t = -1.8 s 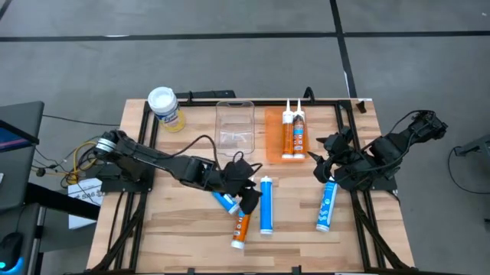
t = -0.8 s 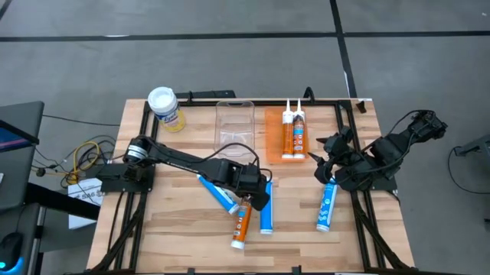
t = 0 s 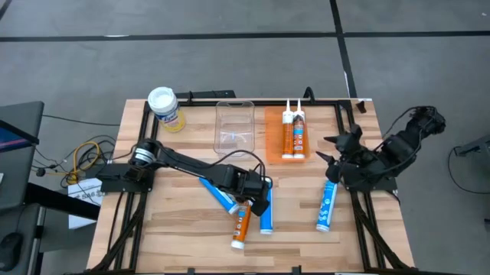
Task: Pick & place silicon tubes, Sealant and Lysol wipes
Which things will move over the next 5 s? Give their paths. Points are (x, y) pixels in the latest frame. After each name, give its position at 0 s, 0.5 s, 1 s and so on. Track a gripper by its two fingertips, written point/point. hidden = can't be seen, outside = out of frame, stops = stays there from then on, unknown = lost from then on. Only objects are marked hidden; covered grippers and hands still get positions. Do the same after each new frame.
orange sealant tube: (243, 220) (243, 220) (239, 217) (235, 215) (254, 180) (273, 156) (281, 147) (282, 141) (283, 138) stops
blue silicone tube: (217, 192) (217, 192) (211, 195) (204, 198) (193, 205) (183, 213) (175, 218) (170, 222) (167, 224) (169, 223) (171, 222)
robot's left gripper: (243, 194)/(258, 206) (241, 197)/(256, 208) (238, 198)/(253, 208) (242, 195)/(250, 200) (255, 165)/(264, 168) (284, 133)/(290, 136) (287, 130)/(292, 134) (288, 119)/(293, 125) (289, 119)/(294, 124) stops
robot's right gripper: (317, 152)/(324, 139) (317, 156)/(324, 143) (317, 156)/(324, 144) (316, 156)/(323, 144) (315, 158)/(322, 146) (305, 162)/(311, 149) (295, 163)/(298, 150) (293, 161)/(295, 148) (289, 156)/(289, 144) (286, 146)/(288, 134) (282, 144)/(284, 132)

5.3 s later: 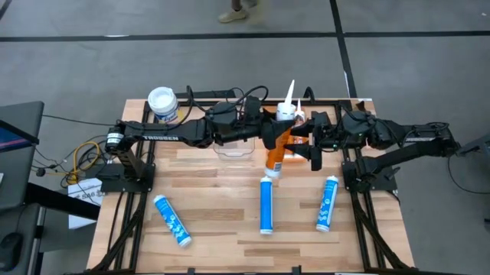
orange sealant tube: (280, 136) (280, 136) (280, 135) (281, 133) (281, 132) (281, 130) (282, 127) (283, 122) (285, 117) (284, 114) (276, 122)
blue silicone tube: (172, 221) (176, 218) (179, 216) (185, 212) (191, 207) (198, 202) (206, 196) (214, 190) (223, 184) (230, 180) (230, 180)
robot's left gripper: (291, 117)/(295, 123) (292, 119)/(296, 125) (291, 116)/(295, 121) (291, 112)/(295, 118) (291, 111)/(295, 117) (291, 113)/(295, 120) (291, 112)/(295, 121) (289, 110)/(294, 118) (284, 108)/(293, 121) (233, 95)/(248, 105) (207, 114)/(224, 123)
robot's right gripper: (283, 142)/(284, 130) (289, 143)/(290, 130) (289, 150)/(289, 130) (286, 149)/(285, 131) (274, 147)/(274, 129) (273, 141)/(273, 131) (275, 136)/(276, 127) (276, 134)/(278, 126) (277, 128)/(279, 121) (275, 119)/(281, 115) (271, 128)/(278, 126)

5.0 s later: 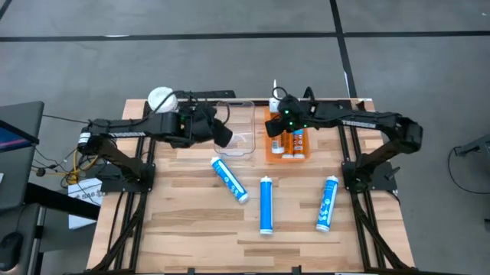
orange sealant tube: (276, 122) (276, 124) (278, 127) (276, 133) stops
blue silicone tube: (327, 204) (327, 204) (327, 204) (327, 204) (327, 204) (327, 204) (327, 204) (327, 204) (327, 204) (319, 202) (306, 198)
robot's left gripper: (207, 114)/(224, 123) (203, 125)/(219, 135) (204, 128)/(220, 137) (205, 127)/(220, 138) (205, 127)/(220, 138) (208, 128)/(223, 139) (212, 132)/(227, 143) (213, 135)/(228, 147) (214, 138)/(228, 152) stops
robot's right gripper: (271, 128)/(278, 126) (271, 129)/(279, 127) (273, 132)/(282, 131) (272, 132)/(282, 130) (271, 129)/(281, 127) (312, 165)/(320, 162) (325, 193)/(334, 187) (328, 196)/(346, 196) (320, 197)/(337, 200) (315, 199)/(331, 202) (302, 192)/(317, 193)

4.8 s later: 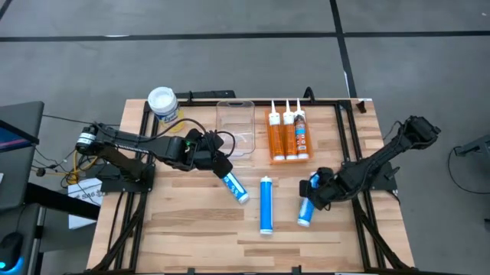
blue silicone tube: (309, 199) (301, 197) (300, 197) (305, 200) (309, 200) (300, 200) (290, 178) (279, 157) (274, 149) (273, 148) (267, 148)
robot's left gripper: (215, 141)/(228, 154) (215, 141)/(228, 154) (215, 141)/(228, 155) (215, 142)/(228, 155) (216, 143)/(229, 156) (221, 143)/(234, 156) (232, 142)/(245, 154) (253, 152)/(262, 164) (262, 151)/(271, 161) (272, 150)/(280, 158) (273, 149)/(280, 156)
robot's right gripper: (305, 193)/(320, 195) (297, 190)/(311, 190) (297, 189)/(310, 188) (297, 194)/(311, 192) (302, 194)/(311, 193) (289, 192)/(297, 192) (272, 162)/(277, 160) (267, 144)/(270, 141) (266, 141)/(266, 138) (267, 140)/(266, 137) (259, 140)/(259, 137)

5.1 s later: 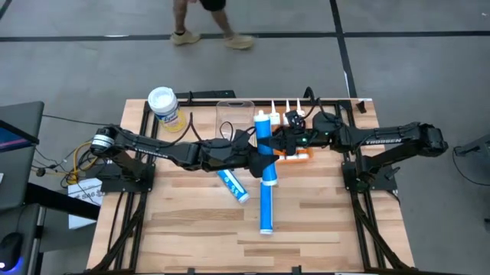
blue silicone tube: (266, 148) (265, 149) (243, 131) (238, 117) (242, 120) (241, 125) (241, 127) (242, 130) (244, 133) (247, 136) (247, 137)
robot's left gripper: (273, 150)/(279, 156) (271, 150)/(276, 154) (246, 132)/(255, 134) (237, 114)/(245, 115) (242, 120)/(250, 122) (242, 128)/(250, 129) (240, 131)/(249, 131) (241, 137)/(250, 137) (241, 136)/(252, 137) (243, 131)/(255, 132) (218, 166)/(233, 163)
robot's right gripper: (258, 140)/(258, 137) (259, 140)/(258, 136) (276, 141)/(279, 134) (287, 140)/(293, 131) (279, 145)/(285, 137) (273, 151)/(279, 142) (273, 150)/(278, 141) (272, 150)/(278, 141) (272, 150)/(278, 141) (272, 151)/(278, 141) (273, 154)/(278, 145)

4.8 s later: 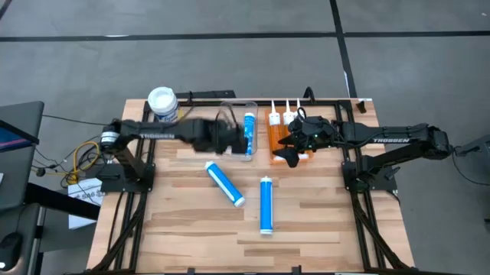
blue silicone tube: (224, 184) (224, 184) (223, 185) (221, 189) (218, 192) (222, 152) (227, 111) (233, 115) (236, 124) (238, 128) (239, 130)
robot's left gripper: (222, 148)/(236, 148) (215, 183)/(228, 177) (216, 186)/(228, 179) (216, 194)/(226, 189) (211, 197)/(221, 193) (219, 157)/(229, 154) (222, 106)/(233, 106) (230, 117)/(239, 118) (232, 129)/(241, 130) (234, 131)/(243, 132) (233, 131)/(244, 132)

